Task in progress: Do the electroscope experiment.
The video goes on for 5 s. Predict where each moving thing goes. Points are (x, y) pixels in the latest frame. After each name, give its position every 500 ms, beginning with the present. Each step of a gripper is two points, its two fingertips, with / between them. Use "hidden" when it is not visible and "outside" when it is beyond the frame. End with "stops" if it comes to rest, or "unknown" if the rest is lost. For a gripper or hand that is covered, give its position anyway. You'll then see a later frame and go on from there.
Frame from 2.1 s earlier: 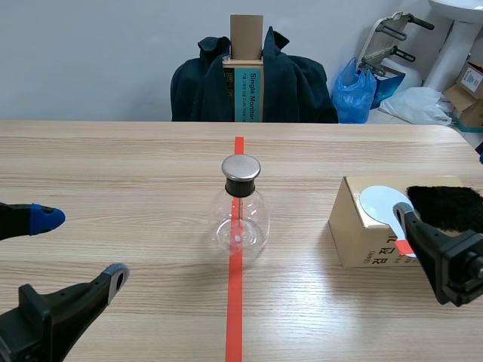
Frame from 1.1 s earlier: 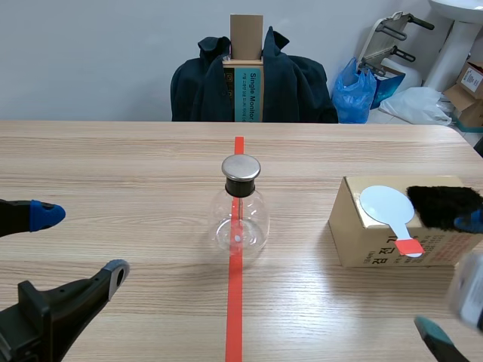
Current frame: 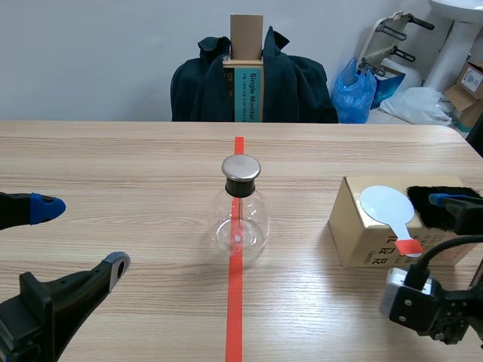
white round paddle with red tape on handle: (390, 213) (390, 213) (390, 213) (405, 174) (445, 78) hidden hidden (331, 71) (317, 140) (287, 149) (255, 163)
robot's left gripper: (58, 209)/(117, 252) (58, 209)/(117, 252) (58, 209)/(117, 252) (59, 211)/(114, 251) (74, 217)/(74, 217) (156, 241)/(156, 241) (197, 230)/(197, 230) stops
robot's right gripper: (408, 267)/(431, 204) (387, 274)/(409, 213) (399, 250)/(403, 240) (403, 231)/(404, 230) (471, 107)/(472, 105) outside (477, 8)/(480, 6) (334, 141)/(335, 140) (337, 159)/(337, 158) (306, 172)/(307, 171) (279, 188)/(279, 187)

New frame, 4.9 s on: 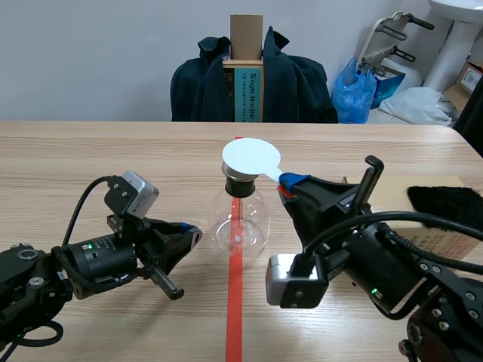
white round paddle with red tape on handle: (257, 161) (247, 167) (281, 155) (317, 148) (282, 155) (269, 159) (260, 162) (300, 148) (387, 87) (454, 19) hidden
robot's left gripper: (195, 231)/(195, 231) (195, 231)/(195, 231) (195, 231)/(195, 231) (195, 231)/(195, 231) (195, 231)/(195, 231) (195, 231)/(195, 231) (195, 231)/(195, 231) (195, 231)/(195, 231) (195, 231)/(195, 231) (195, 231)/(195, 231) (178, 223)/(178, 223)
robot's right gripper: (282, 185)/(283, 184) (274, 192)/(274, 192) (304, 178)/(304, 177) (338, 169)/(338, 168) (305, 177)/(305, 176) (279, 190)/(279, 189) (278, 190)/(278, 189) (318, 171)/(318, 170) (402, 110)/(403, 109) outside outside

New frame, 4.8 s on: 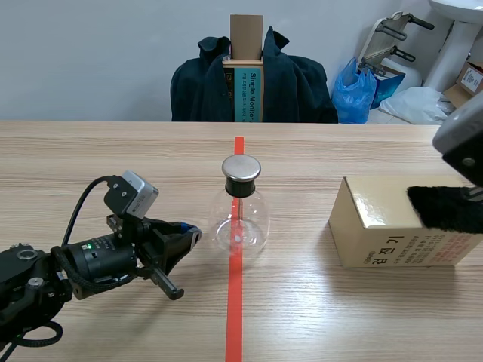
white round paddle with red tape on handle: hidden hidden (468, 208) (458, 220) (445, 235) (463, 229) (450, 228) (463, 225) (460, 223) (467, 222) (480, 222)
robot's left gripper: (195, 231)/(195, 231) (141, 223)/(141, 223) (98, 196)/(146, 250) (98, 195)/(150, 251) stops
robot's right gripper: outside outside outside (474, 256)/(475, 255) (467, 280)/(468, 279) (460, 270)/(461, 269) (481, 266)/(481, 265) (464, 265)/(465, 264) outside (474, 263)/(475, 262) outside

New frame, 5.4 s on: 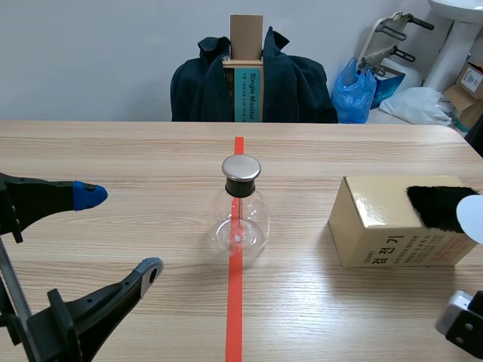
white round paddle with red tape on handle: (479, 222) hidden hidden hidden hidden hidden hidden (358, 92) (335, 130) (298, 146) (264, 160)
robot's left gripper: (99, 196)/(150, 254) (99, 196)/(150, 254) (99, 196)/(150, 254) (99, 197)/(150, 255) (151, 257)/(151, 257) (210, 241)/(210, 241) (202, 231)/(202, 231) stops
robot's right gripper: outside (473, 264)/(474, 263) outside outside outside outside outside (380, 100)/(381, 99) (344, 160)/(344, 159) (317, 169)/(318, 168) (283, 188)/(283, 187)

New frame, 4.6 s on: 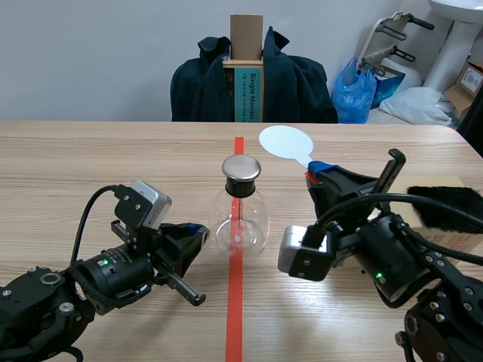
white round paddle with red tape on handle: (291, 148) (257, 164) (251, 166) (299, 152) (303, 150) (283, 155) (257, 163) (261, 162) (302, 152) (329, 146) (286, 155)
robot's right gripper: (308, 172)/(308, 172) (280, 189)/(280, 188) (275, 192)/(276, 191) (314, 175)/(314, 174) (344, 169)/(345, 168) (300, 180)/(300, 179) (280, 188)/(281, 187) (278, 190)/(278, 189) (319, 172)/(319, 171) (351, 167)/(351, 166) (302, 178)/(302, 177)

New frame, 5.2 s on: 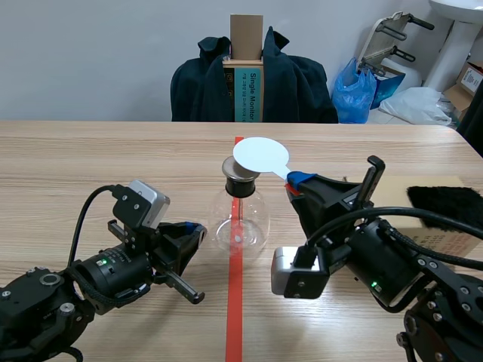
white round paddle with red tape on handle: (266, 160) (261, 161) (261, 161) (261, 161) (261, 161) (282, 154) (277, 156) (272, 158) (262, 162) (244, 170) (278, 155)
robot's right gripper: (290, 183)/(290, 182) (286, 185)/(286, 184) (286, 185)/(286, 184) (286, 185)/(286, 184) (286, 185)/(286, 184) (303, 177)/(303, 177) (356, 166)/(356, 165) (319, 172)/(319, 171) (278, 190)/(278, 189) (272, 194)/(272, 193) (301, 178)/(301, 177)

